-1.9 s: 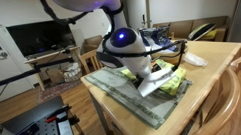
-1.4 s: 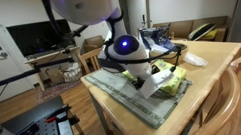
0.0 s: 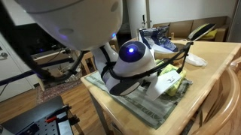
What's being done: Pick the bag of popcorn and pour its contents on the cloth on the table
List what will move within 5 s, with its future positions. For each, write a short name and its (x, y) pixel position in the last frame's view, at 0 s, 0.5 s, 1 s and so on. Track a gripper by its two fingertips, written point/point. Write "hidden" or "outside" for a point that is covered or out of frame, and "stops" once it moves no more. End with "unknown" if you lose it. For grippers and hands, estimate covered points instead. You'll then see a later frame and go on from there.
yellow-green popcorn bag: (158, 77) (155, 81) (149, 87) (143, 93) (146, 97) (149, 103) (141, 100) (134, 98) (135, 100) (139, 100) (138, 95)
gripper: (154, 81)/(153, 81) (153, 76)/(153, 76) (137, 88)/(137, 88) (128, 94)/(128, 94) (133, 91)/(133, 91) (137, 92)/(137, 92) (131, 93)/(131, 93) (115, 95)/(115, 95) (118, 97)/(118, 97) (120, 98)/(120, 98) (122, 96)/(121, 96)

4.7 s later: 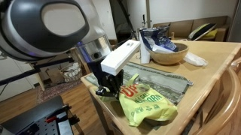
yellow-green popcorn bag: (138, 100) (139, 93) (131, 87) (126, 85) (123, 84) (118, 81) (119, 73) (130, 64) (145, 54) (159, 49) (166, 52)
gripper: (120, 98)/(120, 98) (123, 91)/(123, 91) (120, 80)/(120, 80) (113, 75)/(112, 75) (112, 73)/(111, 74) (110, 74)/(110, 75) (110, 63)/(110, 63) (121, 52)/(121, 52) (133, 43)/(133, 43) (145, 36)/(145, 36) (149, 38)/(149, 38)

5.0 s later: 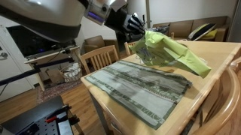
yellow-green popcorn bag: (166, 52) (172, 40) (178, 28) (181, 21) (173, 19) (160, 14) (147, 15) (140, 17) (143, 21) (143, 24) (143, 31)
white popcorn pieces: hidden hidden hidden hidden hidden (168, 59) (161, 69) (156, 75) (156, 75) (155, 76) (151, 80)
gripper: (149, 38)/(149, 38) (152, 33)/(152, 33) (155, 20)/(156, 20) (154, 12)/(154, 12) (153, 14)/(153, 14) (131, 7)/(131, 7) (121, 10)/(121, 10) (122, 13)/(122, 13) (124, 18)/(124, 18) (124, 21)/(124, 20) (125, 30)/(125, 30)

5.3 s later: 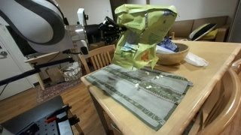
yellow-green popcorn bag: (142, 35) (142, 36) (140, 49) (138, 59) (136, 67) (150, 78) (158, 85) stops
white popcorn pieces: (148, 82) (144, 86) (144, 90) stops
gripper: (125, 31)/(125, 31) (125, 33)/(125, 33) (125, 43)/(125, 43) (123, 54)/(123, 54) (114, 58)/(118, 59) (112, 54)/(120, 59) (115, 54)/(123, 61) (114, 55)/(122, 62) (110, 57)/(117, 68) (117, 56)/(124, 67) (118, 56)/(124, 67)

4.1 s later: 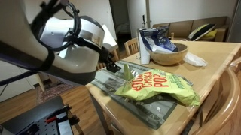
yellow-green popcorn bag: (158, 85) (158, 85) (158, 85) (158, 85) (158, 85) (158, 85) (158, 85) (159, 85) (161, 84) (161, 83) (162, 81)
gripper: (113, 57)/(119, 68) (117, 56)/(124, 67) (118, 57)/(124, 68) (107, 61)/(113, 72) (103, 70)/(108, 80) (109, 77)/(112, 88) (114, 83)/(116, 95) (116, 82)/(118, 93) (117, 82)/(120, 93) (118, 83)/(120, 93) (121, 84)/(123, 93)

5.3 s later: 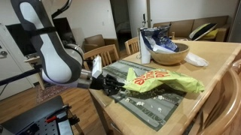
yellow-green popcorn bag: (162, 81) (151, 77) (139, 74) (140, 76) (141, 76) (136, 74) (131, 73) (129, 73) (128, 73) (126, 72) (119, 66)
gripper: (123, 86)/(124, 91) (117, 84)/(117, 84) (108, 73)/(108, 73) (108, 74)/(108, 74) (108, 75)/(108, 75) (104, 68)/(104, 68) (104, 64)/(104, 64) (103, 60)/(103, 61) (106, 62)/(106, 62) (98, 62)/(98, 62) (97, 56)/(96, 56)

